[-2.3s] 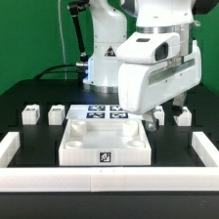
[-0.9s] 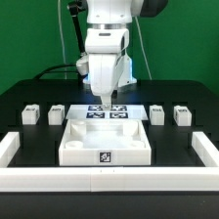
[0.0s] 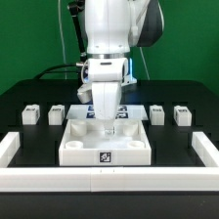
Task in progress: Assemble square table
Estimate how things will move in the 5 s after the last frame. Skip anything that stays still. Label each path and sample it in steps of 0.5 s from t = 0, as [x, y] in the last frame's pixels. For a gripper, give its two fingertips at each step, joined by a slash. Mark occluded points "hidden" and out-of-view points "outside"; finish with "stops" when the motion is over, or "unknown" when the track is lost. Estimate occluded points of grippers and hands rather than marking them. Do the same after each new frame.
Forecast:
white square tabletop: [105, 141] [104, 142] [102, 142] [107, 143] [112, 144] [130, 147] [153, 153] [157, 154] stops
gripper: [109, 134]/[111, 125] [110, 132]/[111, 128] [110, 131]/[111, 130] [123, 132]/[123, 131] [122, 132]/[122, 131] [135, 134]/[135, 133] [154, 139]/[154, 138] [160, 139]/[159, 138] [159, 139]/[159, 138] [160, 146]/[158, 133] [160, 146]/[157, 133]

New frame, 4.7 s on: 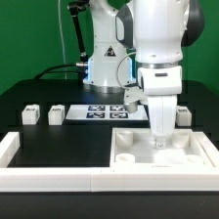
gripper: [160, 146]/[157, 133] [160, 146]/[158, 132] [166, 117]/[174, 107] [175, 111]/[193, 103] [178, 108]/[205, 105] [175, 109]/[202, 106] [173, 109]/[201, 107] [179, 110]/[206, 107] [175, 109]/[201, 109] [175, 112]/[201, 112] [179, 116]/[201, 116]

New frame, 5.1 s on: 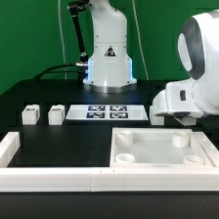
white tagged table leg: [185, 115] [187, 115] [183, 93] [181, 76] [183, 74] [188, 80] [204, 109] [206, 121] [202, 131] [199, 137] [199, 138]
gripper: [181, 116]/[198, 116] [184, 116]/[195, 116] [179, 93]/[192, 92] [174, 77]/[188, 76] [177, 73]/[193, 70] [180, 73]/[198, 71] [200, 99]/[217, 97] [190, 112]/[208, 110] [188, 121]/[205, 119] [190, 129]/[207, 127] [189, 129]/[211, 127]

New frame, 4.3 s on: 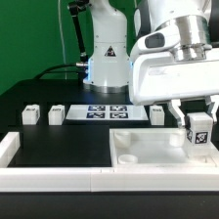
gripper: [190, 126]/[207, 124] [191, 129]/[208, 127] [181, 130]/[217, 126] [180, 130]/[217, 126] [184, 129]/outside [182, 132]/outside [186, 130]/[212, 127] [192, 129]/[210, 130] [194, 128]/[207, 132] [197, 128]/[205, 133] [187, 128]/outside

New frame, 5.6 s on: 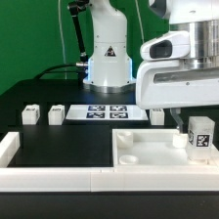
gripper: [184, 132]/outside [189, 132]/[209, 133] [192, 130]/[202, 135] [187, 128]/[209, 136] [180, 128]/outside [182, 133]/outside [191, 132]/[211, 134] [192, 131]/[202, 137] [191, 130]/[206, 137] [185, 130]/outside [183, 136]/outside

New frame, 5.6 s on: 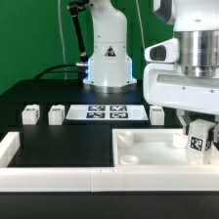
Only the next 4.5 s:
white square tabletop: [160, 155] [160, 155] [160, 155] [160, 155] [160, 155] [160, 154] [160, 153] [159, 154] [156, 154] [156, 154]
white tagged table leg: [201, 143] [200, 144] [200, 144] [200, 144] [200, 143] [200, 143] [200, 144] [198, 144] [195, 144] [194, 144]
gripper: [194, 135]/[211, 138] [199, 135]/[207, 141] [189, 133]/outside [185, 135]/outside [189, 138]/outside [190, 138]/[207, 141] [196, 137]/[201, 143] [198, 136]/[198, 143] [199, 134]/[195, 145] [201, 101]/[199, 113]

